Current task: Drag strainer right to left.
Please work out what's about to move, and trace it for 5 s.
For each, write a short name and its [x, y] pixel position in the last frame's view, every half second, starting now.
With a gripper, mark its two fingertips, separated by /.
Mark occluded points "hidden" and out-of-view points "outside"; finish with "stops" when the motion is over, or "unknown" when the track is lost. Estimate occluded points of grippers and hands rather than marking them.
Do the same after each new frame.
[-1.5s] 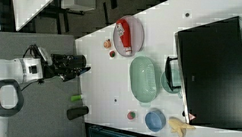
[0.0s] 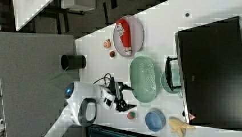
green oval strainer: [143, 79] [142, 80] [141, 80] [139, 80] [133, 81] [127, 81] [120, 81] [112, 80] [107, 80] [105, 80] [102, 80]
black robot gripper: [134, 89]/[137, 106] [136, 84]/[139, 100] [138, 79]/[140, 94] [138, 75]/[141, 89] [132, 76]/[134, 90] [126, 77]/[128, 90] [120, 77]/[121, 91] [113, 75]/[114, 87] [108, 76]/[108, 88] [104, 76]/[105, 89] [100, 77]/[101, 89]

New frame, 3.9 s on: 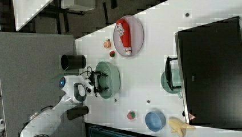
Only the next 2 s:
green oval strainer: [107, 80] [105, 80] [103, 80] [101, 79] [101, 79]
black robot gripper: [108, 76]/[109, 88] [105, 76]/[105, 89] [101, 77]/[102, 89] [95, 76]/[96, 88] [72, 61]/[76, 76]

